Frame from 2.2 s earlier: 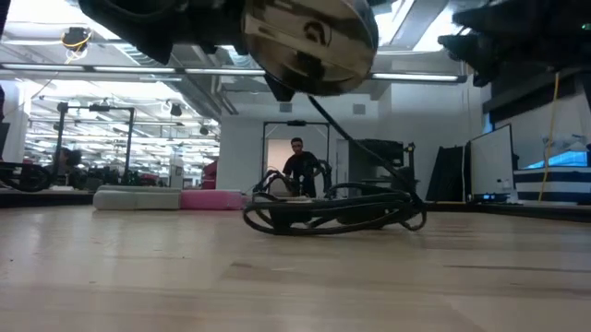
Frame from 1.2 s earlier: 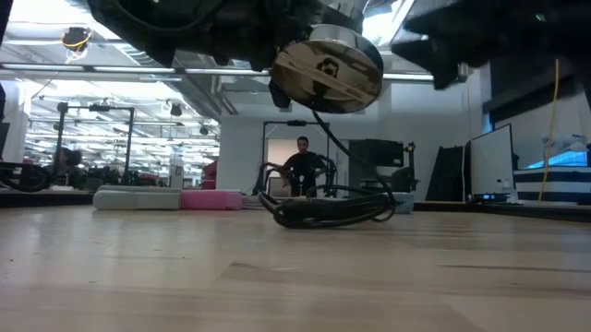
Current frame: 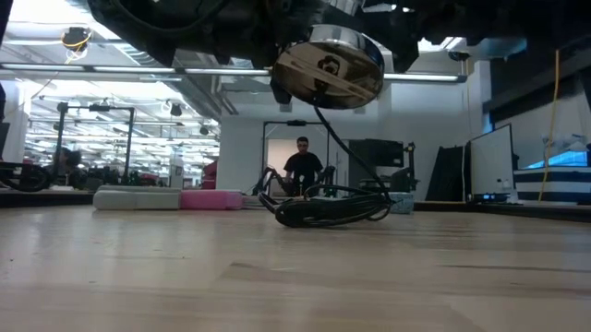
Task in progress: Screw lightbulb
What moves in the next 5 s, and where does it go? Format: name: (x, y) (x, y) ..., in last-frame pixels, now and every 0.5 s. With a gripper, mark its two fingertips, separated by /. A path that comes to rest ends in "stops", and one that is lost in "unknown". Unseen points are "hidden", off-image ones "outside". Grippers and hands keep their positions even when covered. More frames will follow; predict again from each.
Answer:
chrome lamp base with black cord: (331, 53) (332, 51) (333, 46) (327, 40) (301, 19) (256, 4) (233, 0) (228, 0) (265, 28) (330, 76) (319, 102)
white light bulb: (345, 0) (345, 0) hidden hidden hidden hidden hidden hidden hidden (353, 0) (363, 17)
robot's left gripper: (358, 54)/(360, 27) (357, 55)/(360, 29) (359, 50)/(362, 23) (360, 36)/(359, 6) outside outside outside outside outside (353, 68)/(358, 45) (344, 95)/(351, 77)
robot's right gripper: outside/(344, 21) outside/(345, 8) outside outside outside outside outside outside outside (451, 90)/(434, 98) (452, 108)/(434, 116)

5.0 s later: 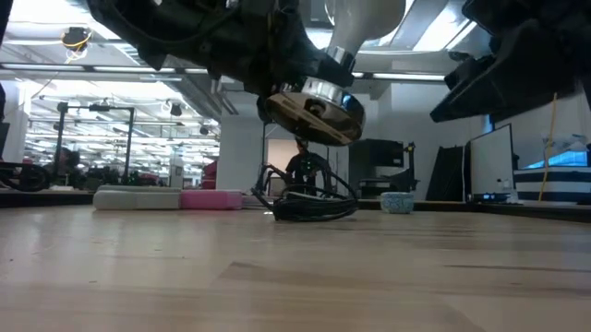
chrome lamp base with black cord: (319, 102) (317, 105) (312, 110) (323, 113) (332, 112) (331, 111) (334, 107) (341, 103) (339, 70) (338, 37) (254, 6)
white light bulb: (363, 17) (359, 19) (329, 37) (325, 42) (333, 37) (333, 31) (339, 19) (344, 11) hidden hidden hidden
robot's left gripper: (344, 95)/(351, 77) (342, 99)/(349, 81) (313, 104)/(330, 91) (334, 112)/(352, 98) (338, 109)/(357, 95) (339, 105)/(358, 94) (342, 98)/(361, 88) (354, 93)/(371, 84) (387, 61)/(392, 36) (389, 25)/outside outside
robot's right gripper: (452, 108)/(434, 116) (425, 72)/(405, 91) (389, 45)/(398, 75) (350, 51)/(364, 78) (328, 41)/(343, 66) (325, 39)/(339, 66) (325, 37)/(335, 65) (329, 34)/(329, 49) outside outside outside

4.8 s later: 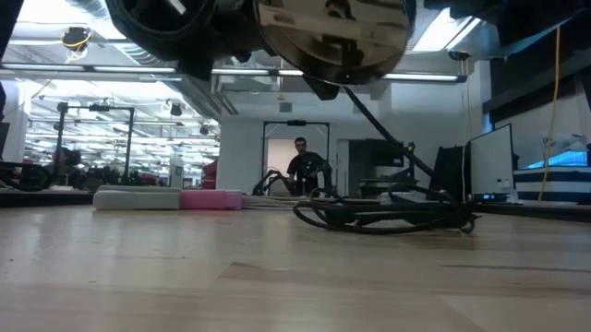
chrome lamp base with black cord: (337, 17) (222, 0) (265, 4) (327, 35) (352, 89) (349, 115) (349, 115) (353, 110) (357, 105) (358, 104) (347, 86)
white light bulb: hidden hidden hidden hidden (380, 30) (380, 54) (379, 48) (374, 35) (369, 22) (365, 17) hidden
robot's left gripper: outside outside outside (373, 15)/outside (378, 100)/(381, 72) (373, 114)/(378, 86) (373, 116)/(377, 88) (375, 118)/(382, 98) (372, 102)/(385, 86) (372, 99)/(385, 84) (384, 90)/(392, 73)
robot's right gripper: outside outside outside outside/(480, 2) (463, 38)/(456, 48) (438, 70)/(432, 77) (411, 69)/(399, 86) (370, 49)/(368, 76) (354, 33)/(356, 60) (338, 31)/(341, 49) (345, 19)/(340, 36)

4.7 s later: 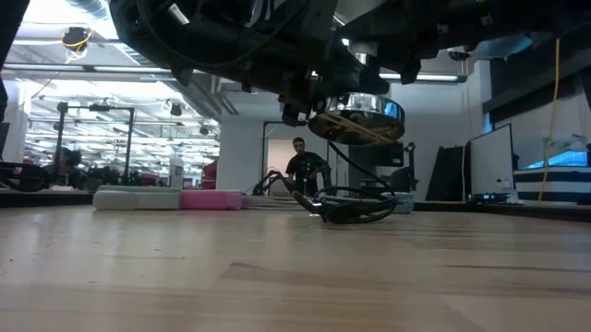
chrome lamp base with black cord: (358, 105) (339, 74) (319, 42) (300, 11) (251, 14) (220, 36) (243, 96) (255, 118) (265, 131) (271, 143) (277, 154)
white light bulb: (364, 17) hidden hidden hidden hidden hidden (351, 68) (338, 121) (342, 140) (343, 152) (343, 165)
robot's left gripper: (373, 100)/(385, 85) (393, 69)/(392, 44) (391, 9)/outside outside outside outside (285, 128)/(271, 89) (282, 128)/(275, 90) (297, 142)/(288, 106) (315, 168)/(312, 132) (311, 172)/(305, 129)
robot's right gripper: (339, 34)/(341, 51) outside/(345, 3) outside outside outside outside (373, 82)/(342, 87) (357, 151)/(343, 146) (353, 157)/(343, 148) (356, 183)/(345, 173) (353, 194)/(342, 184)

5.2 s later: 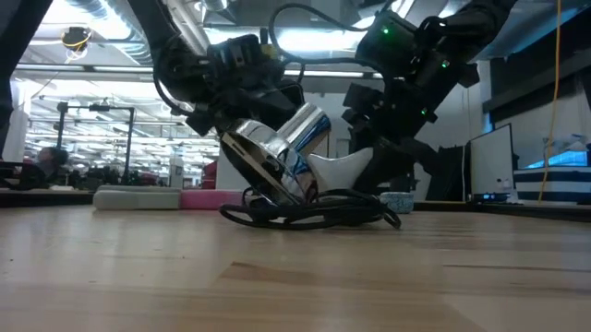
chrome lamp base with black cord: (279, 159) (238, 181) (221, 190) (218, 191) (215, 191) stops
white light bulb: (344, 170) (341, 172) (340, 173) (339, 173) (339, 173) (338, 173) (338, 173) (349, 179) (354, 185) stops
robot's left gripper: (301, 158)/(291, 112) (286, 144)/(283, 101) (287, 45)/(272, 1) (209, 28)/(209, 5) (181, 108)/(182, 91) (174, 130)/(171, 122) (151, 174)/(145, 176) stops
robot's right gripper: (352, 193)/(341, 183) (352, 194)/(341, 183) (353, 194)/(341, 183) (353, 194)/(342, 184) (352, 193)/(341, 184) (351, 193)/(341, 183) (351, 193)/(341, 183) (365, 202)/(353, 191) (382, 212)/(359, 195) (384, 212)/(358, 195) (398, 133)/(362, 128)

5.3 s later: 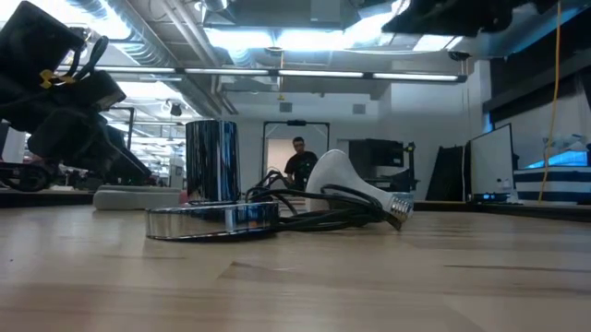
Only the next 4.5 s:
robot's left gripper: (151, 174)/(145, 176) (152, 171)/(146, 173) (161, 127)/(156, 117) (159, 88)/(153, 69) (158, 84)/(152, 64) stops
robot's right gripper: (402, 35)/(377, 35) (446, 56)/(419, 51) (488, 157)/(451, 137) (474, 92)/(454, 81) (460, 103)/(450, 91) (455, 108)/(449, 96) stops

